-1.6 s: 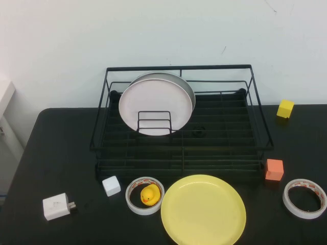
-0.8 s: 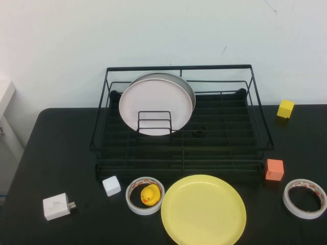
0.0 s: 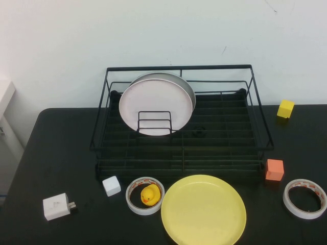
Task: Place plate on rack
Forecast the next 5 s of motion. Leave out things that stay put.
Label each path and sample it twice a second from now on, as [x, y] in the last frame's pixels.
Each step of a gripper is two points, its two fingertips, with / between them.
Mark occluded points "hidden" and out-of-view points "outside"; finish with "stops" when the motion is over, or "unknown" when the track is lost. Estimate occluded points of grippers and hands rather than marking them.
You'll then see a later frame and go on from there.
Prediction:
yellow plate: [203, 212] [203, 212] [203, 212] [203, 212] [203, 212] [202, 212] [200, 211] [194, 219] [174, 229] [134, 233] [102, 243]
robot's left gripper: outside outside outside outside outside outside outside outside [21, 244]/[22, 244] outside outside
robot's right gripper: outside outside outside outside [268, 213]/[268, 213] [242, 234]/[250, 234] [227, 223]/[239, 226] [232, 226]/[234, 226] [214, 225]/[214, 225] [185, 203]/[186, 202] [154, 205]/[154, 205]

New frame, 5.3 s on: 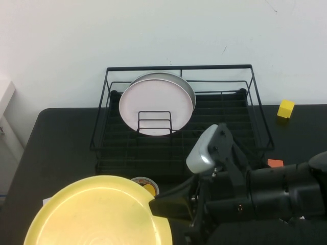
yellow plate: [98, 243] [101, 235] [59, 177] [81, 109] [131, 91] [153, 94] [158, 110] [162, 97] [162, 96] [160, 101] [161, 106]
robot's left gripper: outside outside outside [3, 87]/[7, 90] [108, 76]/[109, 79] [134, 72]/[136, 75] [140, 89]/[141, 92] [143, 75]/[144, 77] [143, 77]/[144, 79] [141, 80]/[142, 83] [141, 91]/[143, 93]
robot's right gripper: [150, 209]/[151, 208] [132, 231]/[139, 209] [170, 142]/[169, 133] [297, 180]/[297, 179] outside outside outside outside outside outside outside

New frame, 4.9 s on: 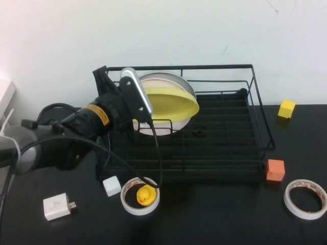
yellow plate: [160, 105] [161, 111] [162, 115] [160, 115] stops
robot's left gripper: [141, 88]/[142, 90] [138, 86]/[146, 99] [135, 84]/[148, 106] [134, 65]/[137, 68] [171, 82]/[172, 82] [165, 76]/[165, 76] [91, 162]/[92, 162] [72, 170]/[72, 170] [72, 171]/[72, 171] outside outside

